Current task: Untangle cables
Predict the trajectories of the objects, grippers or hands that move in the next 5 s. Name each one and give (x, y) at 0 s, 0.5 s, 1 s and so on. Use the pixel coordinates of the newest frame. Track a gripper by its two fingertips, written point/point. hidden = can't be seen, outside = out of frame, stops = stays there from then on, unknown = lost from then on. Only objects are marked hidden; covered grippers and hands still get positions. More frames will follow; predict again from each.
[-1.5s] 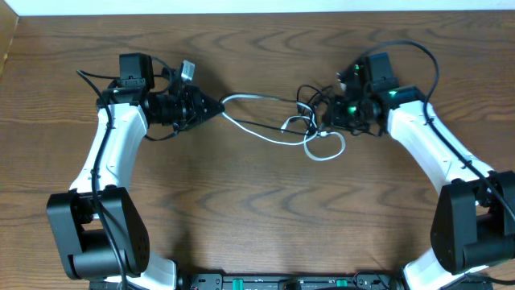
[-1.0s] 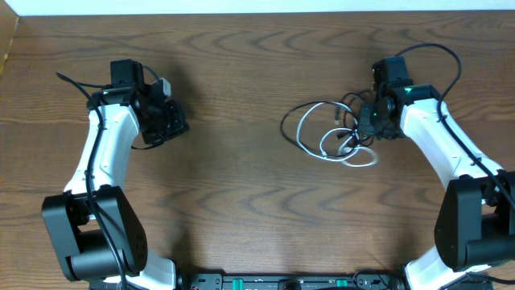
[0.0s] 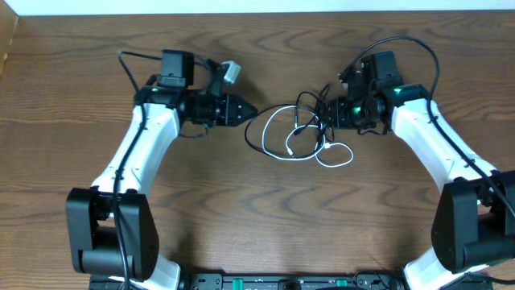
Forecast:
white cable: (305, 141) (296, 144) (287, 147) (281, 148) (281, 148) (280, 148) (279, 147) (275, 146) (272, 149) (268, 152) (259, 147)
black cable: (288, 126) (281, 128) (273, 130) (269, 131) (268, 132) (267, 133) (266, 133) (262, 132) (264, 128) (268, 123) (263, 125)
black cable: (317, 114) (308, 118) (299, 121) (293, 123) (292, 123) (290, 123) (289, 123) (284, 123) (280, 122) (277, 121) (272, 122)
robot's left gripper: (251, 111)/(257, 112) (271, 106)/(279, 106) (274, 109)/(285, 107) (261, 112)/(275, 109) (275, 117)/(287, 119) (279, 122)/(285, 124) (277, 125)/(279, 126) (267, 131)/(268, 132) (271, 113)/(272, 114) (260, 108)/(261, 108) (261, 110)/(261, 110)
robot's right gripper: (323, 117)/(337, 118) (343, 93)/(355, 95) (319, 131)/(328, 133) (292, 132)/(302, 133) (291, 132)/(302, 132) (295, 131)/(306, 132) (296, 132)/(307, 134) (297, 128)/(308, 129) (295, 98)/(310, 98) (291, 112)/(309, 108) (286, 125)/(299, 108)

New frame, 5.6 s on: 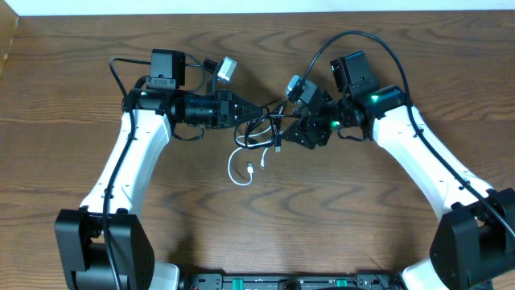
white cable: (255, 148) (256, 147) (257, 141) (272, 122) (301, 107) (301, 106) (284, 115) (280, 117) (269, 109) (272, 101) (282, 95)
black cable: (257, 126) (260, 125) (268, 118) (288, 103) (304, 104) (300, 114) (285, 128) (282, 131) (283, 133) (282, 133) (284, 125)
black cable: (269, 122) (271, 121) (281, 113) (306, 101) (322, 109) (317, 121) (298, 134) (295, 136) (284, 126) (283, 118) (288, 106)
robot's left gripper: (261, 112)/(262, 112) (261, 112)/(262, 112) (261, 112)/(262, 112) (220, 98)/(220, 98) (215, 100)/(215, 99) (227, 104)/(228, 103) (226, 104)/(227, 103) (226, 105)/(227, 104) (231, 109)/(235, 107) (253, 111)/(264, 109) (250, 120)/(264, 116)
robot's right gripper: (283, 136)/(294, 117) (290, 127)/(295, 120) (302, 108)/(302, 108) (371, 119)/(371, 119) (364, 132)/(364, 132) (299, 126)/(317, 119) (298, 98)/(319, 97) (276, 119)/(284, 119) (271, 119)/(271, 119) (289, 89)/(289, 89) (285, 82)/(285, 82)

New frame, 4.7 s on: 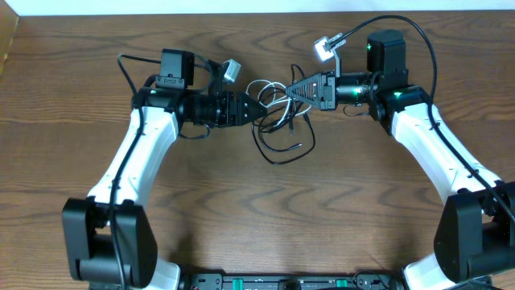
white cable: (278, 98) (285, 93) (295, 97) (294, 104) (293, 110) (294, 113) (295, 113) (297, 113) (299, 112) (267, 110) (236, 108)
black cable: (282, 131) (286, 121) (295, 126) (295, 128) (296, 130) (298, 137) (298, 137) (297, 137) (297, 137) (295, 136) (293, 135)
black cable: (286, 115) (290, 100) (297, 102) (297, 109) (298, 117) (304, 130) (308, 133) stops
robot's left gripper: (253, 113)/(266, 111) (251, 119)/(266, 116) (264, 117)/(279, 115) (270, 113)/(270, 113) (223, 120)/(223, 119) (206, 106)/(207, 106) (245, 114)/(257, 115) (274, 105)/(291, 115) (284, 106)/(295, 115) (263, 99)/(264, 99) (203, 75)/(204, 76)
robot's right gripper: (287, 91)/(287, 91) (292, 73)/(292, 73) (293, 74)/(293, 74) (294, 75)/(294, 75) (298, 94)/(298, 94) (331, 123)/(331, 123) (345, 128)/(345, 128) (346, 128)/(346, 128) (346, 127)/(346, 127) (347, 127)/(347, 127) (351, 127)/(351, 127)

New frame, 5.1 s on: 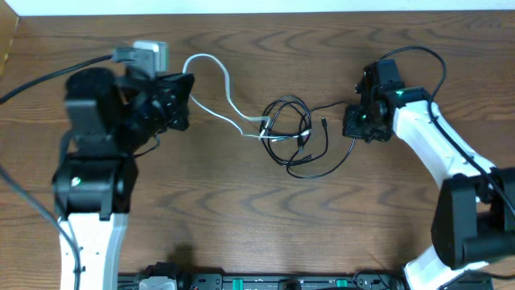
white cable: (230, 108) (212, 99) (190, 106) (190, 91) (195, 82) (208, 69) (215, 66) (283, 115) (429, 139) (483, 151) (497, 152)
black cable: (292, 135) (286, 136) (249, 155) (249, 155) (250, 153) (252, 147) stops
black cable: (309, 135) (307, 138) (272, 141) (272, 141) (274, 140) (278, 136) stops
robot's left gripper: (191, 75)/(193, 75) (158, 64)/(159, 64) (154, 53)/(154, 53) (152, 29)/(153, 29) (152, 27)/(152, 27) (152, 28)/(152, 28) (156, 33)/(156, 32) (163, 55)/(170, 43) stops
robot's right gripper: (350, 130)/(350, 130) (355, 133)/(359, 134) (333, 108)/(356, 109) (241, 132)/(255, 107) (212, 139)/(220, 116) (251, 100)/(251, 100) (323, 70)/(323, 70) (352, 71)/(352, 71) outside outside (496, 80)/outside

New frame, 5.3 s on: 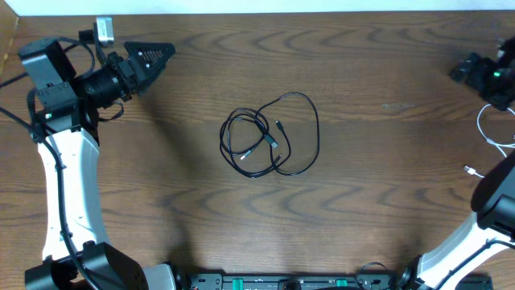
black cable: (252, 146) (252, 146) (252, 146) (252, 146) (244, 142) (232, 130) (216, 118) (195, 113) (199, 104) (199, 104) (191, 109)
black cable: (278, 135) (278, 135) (278, 135) (278, 135) (253, 132) (219, 122) (212, 116) (201, 115) (225, 112) (238, 113) (237, 115)
robot's left gripper: (165, 61)/(173, 48) (180, 98)/(204, 85) (208, 120)/(228, 117) (226, 127)/(240, 128) (232, 118)/(233, 118) (227, 84)/(229, 84) (202, 61)/(203, 61) (182, 58)/(183, 57) (183, 58)/(184, 57) (109, 73)/(110, 72) (149, 57)/(149, 56)
robot's right gripper: (455, 71)/(486, 92) (366, 72)/(398, 81) (347, 77)/(378, 83) (347, 77)/(378, 83) (326, 83)/(355, 85) (294, 84)/(315, 84) (249, 109)/(274, 102) (215, 118)/(246, 110) (231, 111)/(255, 110) (339, 103)/(339, 103) (266, 93)/(278, 89)

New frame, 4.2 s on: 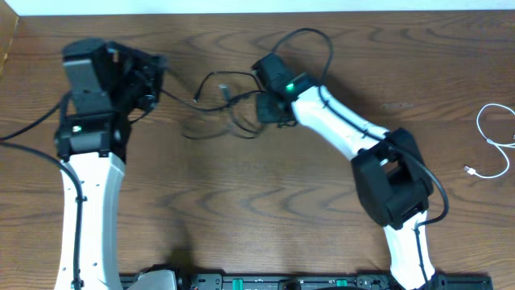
black cable: (204, 101) (196, 106) (188, 111) (183, 114) (193, 110) (203, 106) (196, 112) (192, 126) (215, 130) (230, 132) (233, 131)
black cable: (239, 111) (238, 113) (237, 116) (243, 117) (277, 113) (312, 109) (354, 106) (364, 109) (359, 108) (356, 107) (353, 103)
robot's left gripper: (163, 59)/(163, 57) (125, 77)/(126, 76) (152, 58)/(153, 57) (154, 60)/(154, 59) (154, 66)/(154, 65) (139, 72)/(140, 71) (72, 90)/(73, 88) (57, 119)/(58, 118) (103, 97)/(104, 96) (149, 97)/(150, 96) (150, 102)/(151, 101)
robot's right gripper: (269, 113)/(273, 113) (326, 97)/(330, 97) (241, 109)/(257, 104) (251, 118)/(264, 117) (259, 135)/(259, 135) (336, 114)/(336, 114) (396, 109)/(396, 109) (415, 109)/(415, 109) (354, 82)/(376, 83) (312, 79)/(326, 79) (307, 94)/(314, 94)

